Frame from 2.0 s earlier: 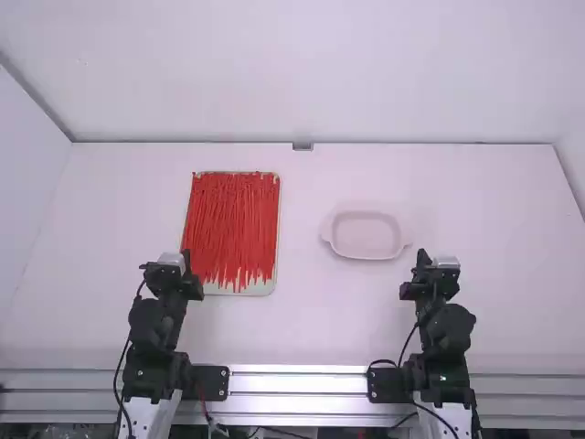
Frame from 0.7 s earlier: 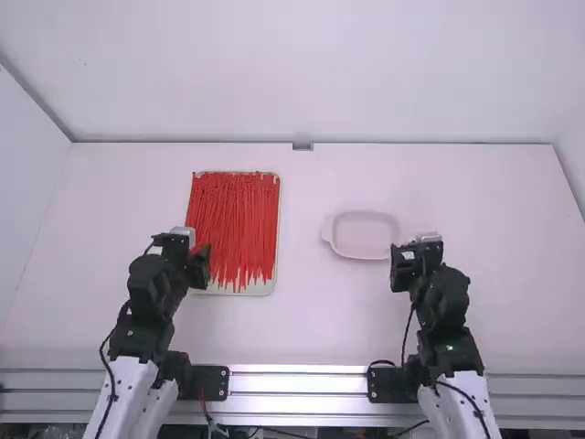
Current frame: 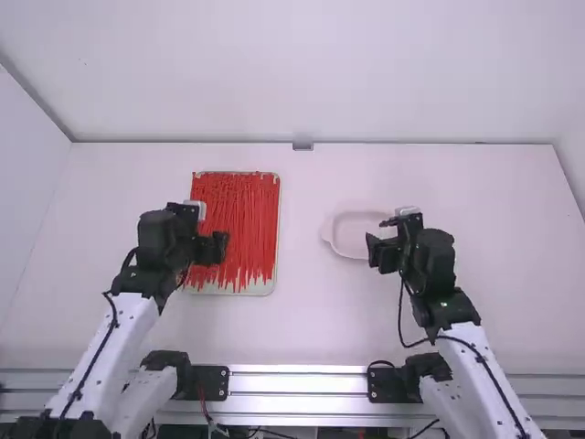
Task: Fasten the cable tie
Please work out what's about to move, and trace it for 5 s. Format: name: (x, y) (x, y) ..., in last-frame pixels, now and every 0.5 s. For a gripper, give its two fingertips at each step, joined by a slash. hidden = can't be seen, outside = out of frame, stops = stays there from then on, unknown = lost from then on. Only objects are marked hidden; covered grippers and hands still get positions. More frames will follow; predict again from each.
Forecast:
robot's left gripper: (199, 233)/(229, 235) (200, 227)/(234, 228) (196, 200)/(232, 200) (213, 178)/(246, 177) (221, 168)/(251, 168) (210, 175)/(241, 174) (217, 177)/(237, 176) (213, 178)/(229, 177) (213, 182)/(227, 180) stops
robot's right gripper: (366, 235)/(399, 228) (341, 236)/(377, 226) (339, 229)/(375, 218) (332, 218)/(368, 206) (324, 212)/(357, 201) (324, 214)/(356, 203) (324, 216)/(357, 205) stops

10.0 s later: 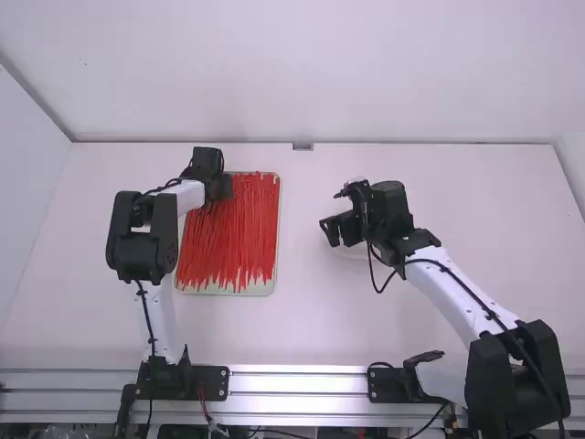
red cable tie: (218, 229) (216, 223) (209, 206) (205, 208) (229, 215) (252, 208) (274, 204) (283, 209) (284, 209) (290, 209) (298, 206)
robot's left gripper: (221, 186)/(222, 186) (220, 179)/(221, 179) (198, 136)/(199, 136) (195, 138)/(197, 137) (226, 155)/(227, 155) (263, 147)/(264, 147) (276, 141)/(277, 141) (280, 151)/(281, 152) (283, 150)/(283, 150) (286, 152)/(287, 153) (277, 148)/(297, 158)
robot's right gripper: (321, 223)/(353, 210) (321, 223)/(353, 210) (321, 223)/(353, 210) (316, 221)/(346, 207) (300, 219)/(325, 199) (294, 211)/(315, 190) (293, 198)/(313, 179) (276, 199)/(299, 179) (270, 194)/(296, 179) (285, 184)/(287, 183) (290, 183)/(290, 183)

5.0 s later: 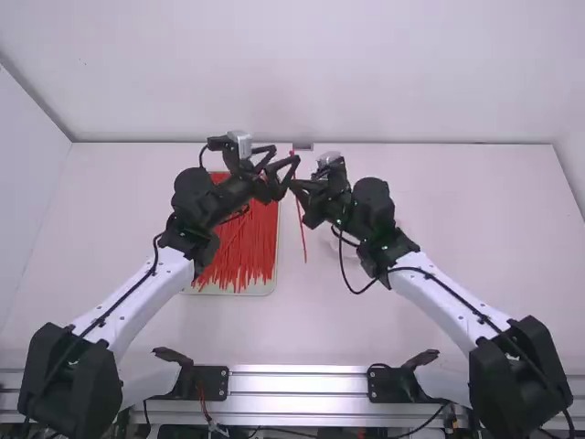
red cable tie: (299, 206) (321, 197) (319, 193) (314, 190) (310, 188) (310, 187) (311, 186) (310, 183) (293, 176) (285, 166) (289, 162)
robot's left gripper: (276, 148)/(298, 159) (254, 142)/(276, 163) (272, 132)/(277, 174) (304, 129)/(300, 171) (313, 144)/(310, 164) (313, 150)/(312, 159) (314, 155)/(314, 155) (316, 153)/(316, 153) (289, 126)/(289, 126) (278, 106)/(278, 106) (287, 100)/(287, 100)
robot's right gripper: (291, 183)/(291, 183) (313, 177)/(313, 177) (314, 176)/(314, 176) (308, 177)/(308, 177) (303, 175)/(303, 175) (303, 175)/(303, 175) (303, 175)/(303, 175) (303, 176)/(304, 172) (305, 205)/(314, 155) (314, 212)/(321, 160) (323, 233)/(322, 180)

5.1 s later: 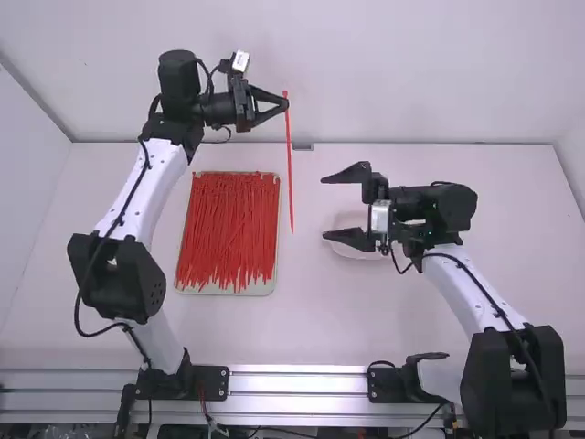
red cable tie: (290, 162) (301, 177) (311, 182) (313, 184) (314, 182) (315, 181) (316, 180) (316, 181) (318, 171) (320, 157) (322, 144)
robot's left gripper: (288, 103)/(288, 103) (303, 117)/(303, 117) (314, 121)/(314, 121) (313, 125)/(313, 125) (315, 125)/(315, 125) (314, 124)/(314, 124) (314, 124)/(314, 124) (314, 126)/(314, 126) (318, 132)/(318, 132) (318, 134)/(318, 134) (322, 118)/(322, 118)
robot's right gripper: (324, 234)/(322, 182) (321, 235)/(322, 201) (310, 234)/(310, 221) (310, 231)/(311, 222) (314, 224)/(315, 217) (315, 219)/(315, 219) (315, 219)/(315, 219) (315, 217)/(315, 217) (315, 218)/(315, 218) (314, 217)/(314, 217) (322, 159)/(322, 159)

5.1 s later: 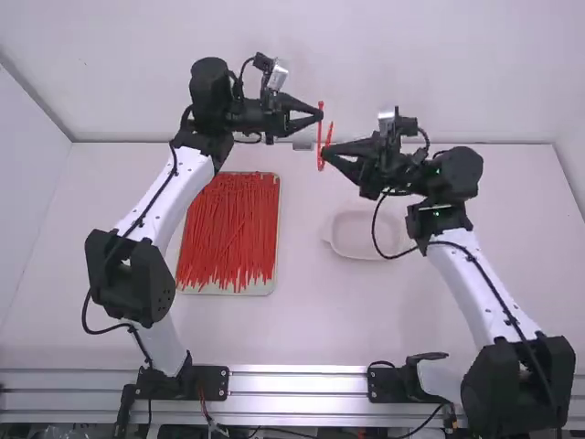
red cable tie: (323, 142) (319, 147) (314, 152) (316, 151) (317, 149) (321, 149) (325, 149) (328, 149) (330, 148) stops
robot's left gripper: (322, 114)/(322, 114) (324, 118)/(324, 118) (321, 129)/(321, 129) (321, 130)/(321, 130) (321, 132)/(321, 132) (327, 135)/(327, 135) (333, 136)/(333, 136) stops
robot's right gripper: (322, 152)/(322, 152) (319, 155)/(319, 155) (308, 161)/(308, 161) (313, 157)/(313, 157) (314, 151)/(314, 151) (317, 141)/(317, 141) (323, 141)/(323, 141) (325, 140)/(325, 140) (329, 140)/(329, 140) (331, 139)/(331, 139) (334, 135)/(334, 135)

